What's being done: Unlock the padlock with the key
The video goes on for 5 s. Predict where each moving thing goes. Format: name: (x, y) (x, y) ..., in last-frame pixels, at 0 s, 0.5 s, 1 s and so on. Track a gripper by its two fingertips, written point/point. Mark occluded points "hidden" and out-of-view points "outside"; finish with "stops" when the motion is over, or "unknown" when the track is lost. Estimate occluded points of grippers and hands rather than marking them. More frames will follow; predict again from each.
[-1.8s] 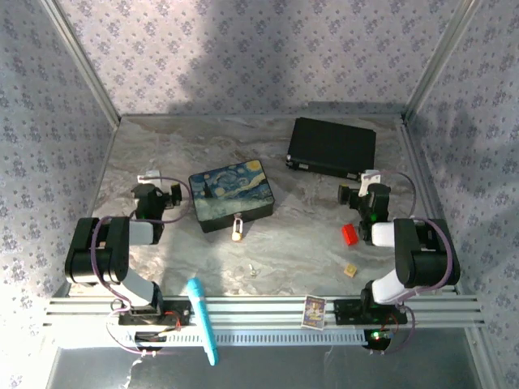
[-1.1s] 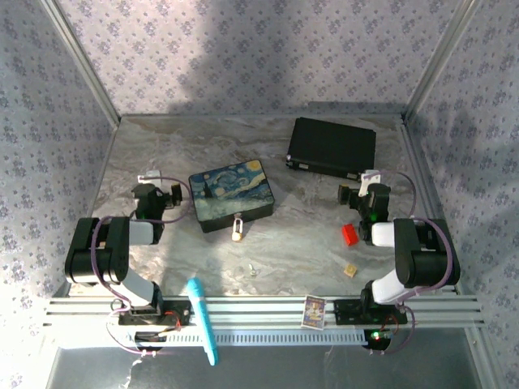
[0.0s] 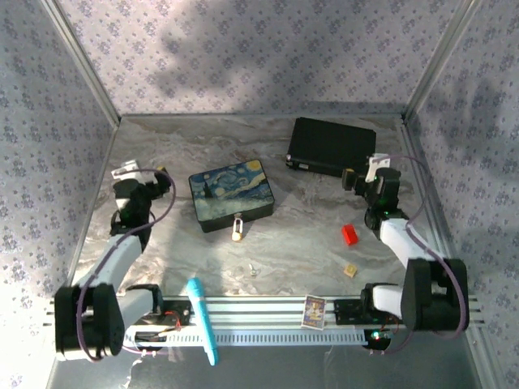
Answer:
robot's left gripper: (131, 179)/(159, 170) (171, 205)/(188, 189) (212, 239)/(232, 230) (220, 249)/(240, 241) (215, 249)/(235, 241) (212, 252)/(232, 243) (216, 252)/(232, 242) (224, 251)/(236, 240) (223, 253)/(235, 241) stops
robot's right gripper: (351, 171)/(380, 173) (327, 185)/(351, 190) (277, 233)/(295, 229) (250, 262)/(262, 258) (248, 273)/(258, 269) (250, 274)/(257, 271) (250, 270)/(250, 270) (256, 269)/(256, 269) (260, 276)/(266, 273) (258, 275)/(267, 272) (264, 274)/(267, 273)

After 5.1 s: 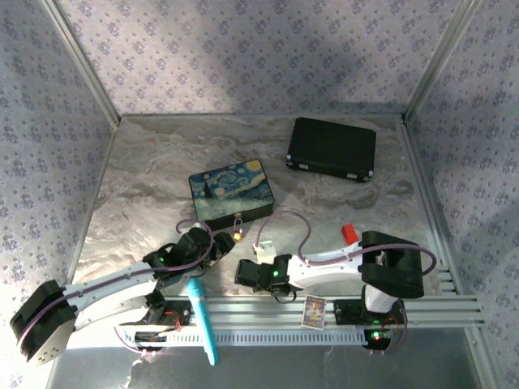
small silver key: hidden hidden (273, 261) (263, 245) (258, 238) (251, 228) (241, 215) (238, 210) stops
robot's left gripper: (220, 253)/(233, 242) (231, 245)/(242, 239) (254, 243)/(265, 238) (259, 245)/(264, 234) (259, 231)/(259, 229) (248, 225)/(248, 225) (234, 206)/(234, 206) stops
robot's right gripper: (265, 273)/(265, 273) (275, 270)/(275, 269) (275, 261)/(275, 261) (266, 248)/(266, 247) (261, 236)/(261, 236) (262, 228)/(279, 225) (273, 203)/(297, 209) (244, 209)/(252, 209) (240, 209)/(241, 209) stops

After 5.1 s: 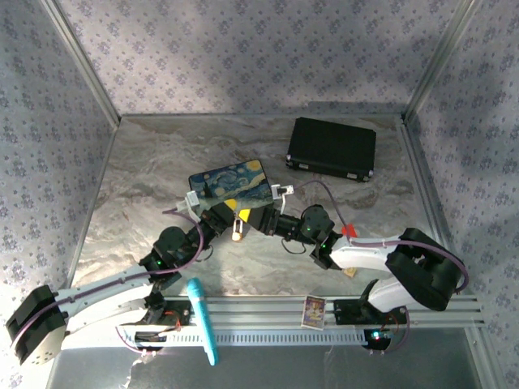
Starry Night tin box: (232, 195) (232, 195) (232, 195) (232, 195) (232, 195) (232, 195) (232, 195) (232, 195) (227, 197) (219, 200) (216, 200)
small silver key: (238, 213) (238, 214) (245, 218) (257, 224) (269, 230) (271, 233) (272, 235) (271, 236) (266, 238) (255, 239) (248, 240)
robot's left gripper: (235, 202)/(235, 202) (237, 201)/(237, 201) (237, 203)/(238, 201) (223, 204)/(240, 195) (228, 227)/(245, 225) (230, 229)/(244, 228) (239, 231)/(247, 231) (241, 231)/(248, 230) (241, 232)/(241, 232) (234, 234)/(235, 233) (227, 234)/(228, 233)
robot's right gripper: (240, 212)/(241, 213) (240, 213)/(241, 213) (246, 212)/(246, 212) (263, 219)/(263, 219) (274, 231)/(274, 231) (276, 233)/(276, 233) (276, 235)/(276, 235) (275, 236)/(275, 236) (271, 241)/(271, 241) (253, 241)/(253, 241) (243, 242)/(243, 242)

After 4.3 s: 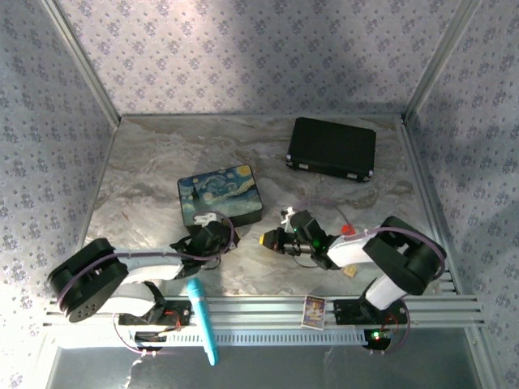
small silver key: (258, 238) (251, 240) (243, 241) (236, 242) (233, 240) (234, 239) stops
robot's left gripper: (234, 235)/(235, 235) (229, 232)/(229, 231) (226, 235)/(226, 235) (224, 234)/(224, 233) (224, 233)/(224, 232) (223, 233)/(224, 232) (224, 232)/(224, 231) (226, 230)/(226, 229) (229, 230)/(229, 230) (233, 228)/(233, 228) (230, 233)/(231, 232)
robot's right gripper: (261, 240)/(261, 240) (249, 241)/(249, 241) (241, 241)/(241, 241) (239, 243)/(239, 243) (237, 240)/(237, 240) (237, 239)/(237, 239) (237, 237)/(237, 237) (238, 234)/(239, 234) (237, 234)/(237, 234) (239, 232)/(241, 234) (240, 240)/(240, 241)

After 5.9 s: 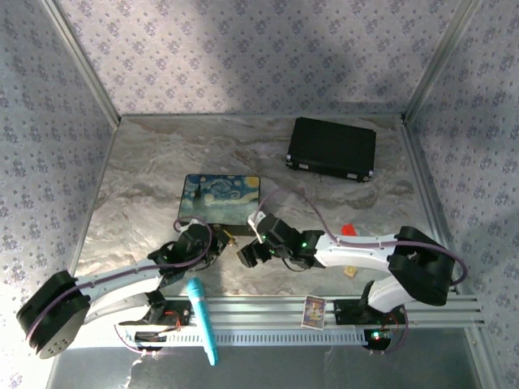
small silver key: (236, 245) (237, 246) (237, 248) (238, 247) (239, 243) (239, 242) (239, 246) (236, 250) (231, 252) (226, 254) hidden
robot's left gripper: (228, 238)/(229, 237) (231, 239)/(231, 238) (231, 240)/(231, 239) (231, 240)/(231, 239) (233, 239)/(233, 238) (234, 236)/(235, 236) (233, 240)/(234, 239) (229, 245)/(230, 244) (222, 246)/(222, 245) (216, 245)/(220, 243) (215, 245)/(221, 243)
robot's right gripper: (241, 251)/(262, 235) (241, 253)/(247, 241) (237, 246)/(240, 241) (238, 245)/(240, 243) (240, 244)/(243, 241) (242, 241)/(247, 237) (245, 243)/(257, 236) (248, 217)/(271, 211) (247, 212)/(267, 209) stops

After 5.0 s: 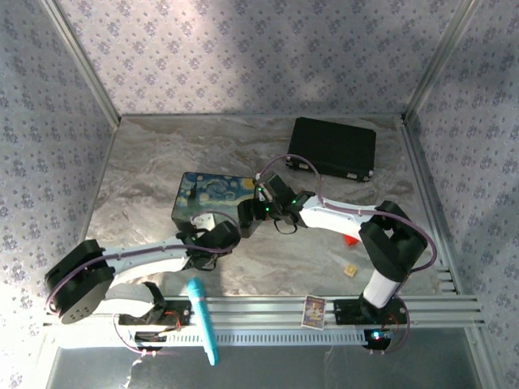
robot's left gripper: (215, 245)/(221, 243) (213, 246)/(217, 245) (210, 247)/(216, 246) (213, 244)/(221, 243) (218, 249)/(226, 247) (215, 250)/(218, 250) (214, 249)/(220, 249) (214, 249)/(226, 250) (211, 240)/(242, 239) (188, 238)/(215, 228) (182, 244)/(205, 231)
robot's right gripper: (243, 211)/(263, 208) (243, 211)/(263, 209) (242, 212)/(262, 209) (244, 210)/(263, 208) (242, 208)/(262, 206) (242, 207)/(262, 206) (242, 207)/(262, 206) (242, 207)/(262, 206) (242, 205)/(267, 203) (246, 210)/(272, 203) (224, 250)/(241, 242)

